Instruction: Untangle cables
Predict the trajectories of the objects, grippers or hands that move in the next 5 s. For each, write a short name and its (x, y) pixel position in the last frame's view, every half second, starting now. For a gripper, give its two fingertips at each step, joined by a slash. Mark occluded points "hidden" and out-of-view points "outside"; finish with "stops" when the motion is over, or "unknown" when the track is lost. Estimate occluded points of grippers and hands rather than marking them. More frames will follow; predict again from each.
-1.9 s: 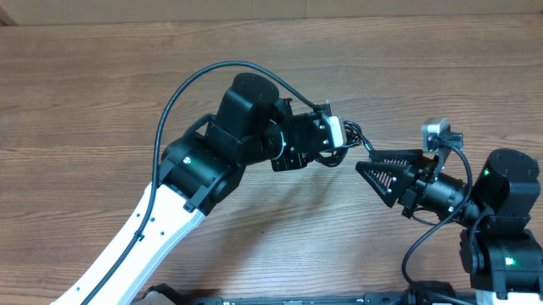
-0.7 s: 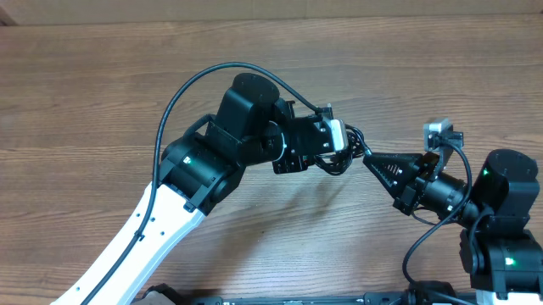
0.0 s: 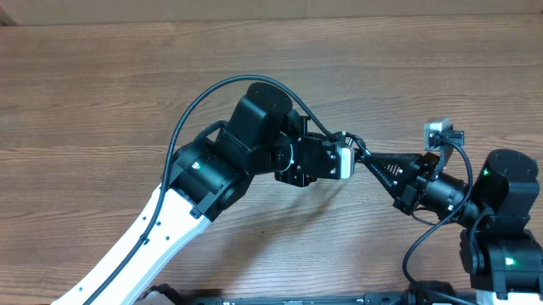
black cable bundle: (338, 152) (337, 147) (340, 161) (343, 172) (341, 169) (337, 166) (334, 166) (331, 168) (328, 170) (327, 156) (340, 143)
robot's left gripper: (335, 146)/(335, 146) (340, 150)/(340, 150) (347, 160)/(347, 160) (351, 171)/(351, 172) (345, 166)/(345, 166) (344, 155)/(344, 156) (346, 151)/(346, 151) (349, 146)/(349, 146) (337, 149)/(336, 150) (320, 144)/(320, 144) (320, 118)/(320, 118)
robot's right gripper: (367, 158)/(367, 158) (363, 153)/(363, 153) (363, 153)/(365, 152) (354, 156)/(372, 148) (355, 160)/(365, 152) (358, 159)/(359, 157) (356, 161)/(363, 154) (359, 159)/(359, 159) (363, 153)/(363, 153) (369, 148)/(370, 148) (360, 145)/(367, 143)

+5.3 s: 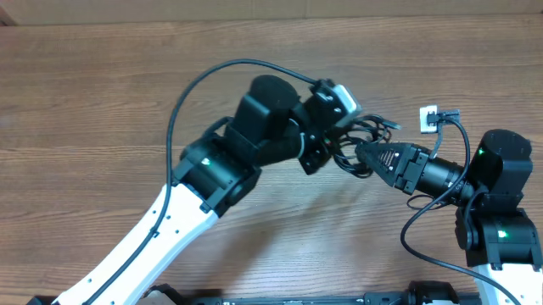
black cable bundle: (361, 145) (361, 145) (361, 148) (361, 154) (360, 158) (357, 160) (354, 162) (355, 166) (361, 173) (365, 177) (356, 164)
robot's left gripper: (350, 126)/(350, 126) (364, 138)/(365, 139) (371, 144)/(371, 144) (359, 127)/(382, 176) (302, 122)/(330, 158) (321, 122)/(341, 164) (331, 116)/(337, 160) (336, 139)/(337, 149) (342, 149)/(342, 149) (362, 166)/(362, 166) (344, 143)/(344, 143)
robot's right gripper: (358, 149)/(361, 148) (364, 146)/(368, 147) (368, 140)/(369, 140) (366, 146)/(366, 146) (363, 147)/(363, 147) (360, 145)/(360, 145) (358, 147)/(358, 147) (357, 149)/(357, 149) (357, 149)/(357, 149) (358, 147)/(358, 147) (355, 143)/(361, 124)

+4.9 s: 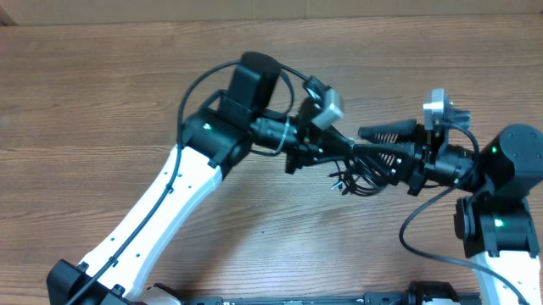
black cable bundle: (361, 172) (333, 132) (341, 147) (347, 155) (353, 160) (366, 159) (341, 171) (337, 162) (309, 137) (333, 133) (337, 135)
robot's left gripper: (353, 153)/(353, 153) (325, 113)/(325, 113) (345, 122)/(345, 123) (348, 118)/(349, 123) (347, 128)/(347, 128) (351, 130)/(351, 130) (366, 139)/(367, 139) (345, 114)/(345, 114) (328, 90)/(328, 90) (331, 90)/(332, 90) (335, 90)/(335, 90)
robot's right gripper: (356, 146)/(359, 131) (359, 134)/(364, 119) (360, 132)/(360, 131) (359, 133)/(359, 133) (360, 133)/(360, 133) (362, 127)/(362, 127) (364, 125)/(364, 125) (360, 136)/(364, 120) (360, 130)/(361, 131) (359, 128)/(366, 131) (364, 121)/(364, 145)

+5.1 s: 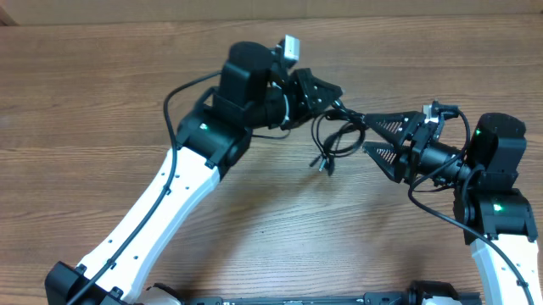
black cable bundle: (338, 136) (347, 141) (351, 135) (356, 133) (342, 148) (339, 152) (339, 152) (339, 152) (339, 152) (340, 152) (334, 147)
robot's left gripper: (338, 92)/(339, 92) (350, 99)/(350, 99) (359, 106)/(359, 105) (346, 108)/(368, 102) (316, 105)/(342, 108) (292, 104)/(329, 124) (309, 106)/(328, 138) (315, 106)/(331, 138) (323, 111)/(335, 138) (331, 125)/(331, 126) (333, 121)/(333, 121)
robot's right gripper: (365, 122)/(364, 144) (370, 123)/(368, 134) (373, 125)/(373, 125) (375, 117)/(375, 117) (374, 123)/(374, 123) (380, 124)/(389, 152) (387, 125)/(398, 155) (391, 125)/(404, 155) (391, 125)/(404, 155) (391, 126)/(404, 156) (381, 128)/(397, 149)

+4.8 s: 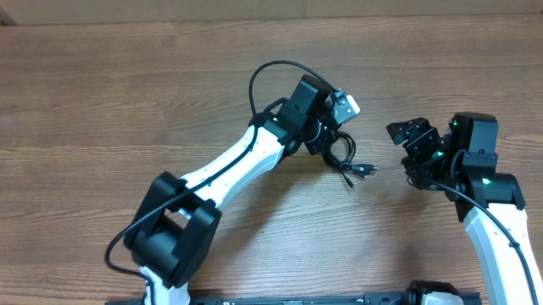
black cable bundle: (341, 151) (319, 140) (327, 169) (334, 177) (342, 184) (344, 187) (342, 190) (343, 189) (345, 188) (345, 181) (344, 177)
robot's left gripper: (332, 125)/(332, 126) (317, 125)/(318, 126) (329, 153)/(330, 154) (347, 173)/(347, 174) (333, 141)/(342, 166) (309, 110)/(328, 137) (311, 108)/(329, 132) (323, 118)/(337, 140) (319, 106)/(331, 118) (315, 106)/(325, 114) (329, 110)/(338, 117)
robot's right gripper: (389, 130)/(403, 158) (356, 140)/(372, 141) (351, 172)/(361, 146) (357, 171)/(358, 168) (360, 165)/(360, 165) (363, 159)/(363, 159) (360, 163)/(360, 163) (360, 163)/(360, 163) (361, 161)/(361, 161) (363, 153)/(363, 153) (365, 148)/(365, 148)

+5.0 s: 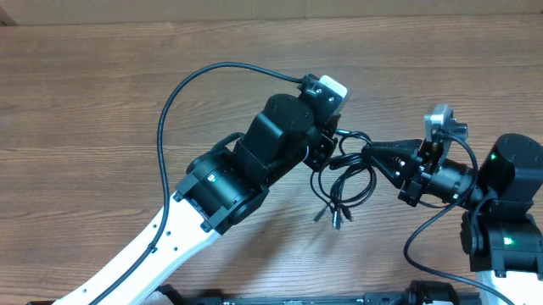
black cable bundle: (344, 177) (344, 170) (348, 168) (345, 181) (343, 182) (341, 184) (344, 174) (349, 170) (350, 168) (348, 168) (347, 172)
robot's left gripper: (329, 110)/(338, 117) (341, 115)/(351, 122) (357, 111)/(364, 117) (369, 138)/(369, 139) (370, 140)/(370, 140) (371, 142)/(371, 142) (352, 132)/(356, 139) (350, 133)/(352, 135) (355, 139)/(355, 140) (338, 121)/(349, 134) (325, 114)/(348, 146)
robot's right gripper: (365, 148)/(365, 148) (365, 148)/(365, 148) (363, 149)/(363, 148) (364, 141)/(364, 141) (364, 142)/(364, 142) (362, 145)/(362, 145) (364, 138)/(364, 138) (367, 136)/(367, 136) (365, 136)/(365, 136) stops

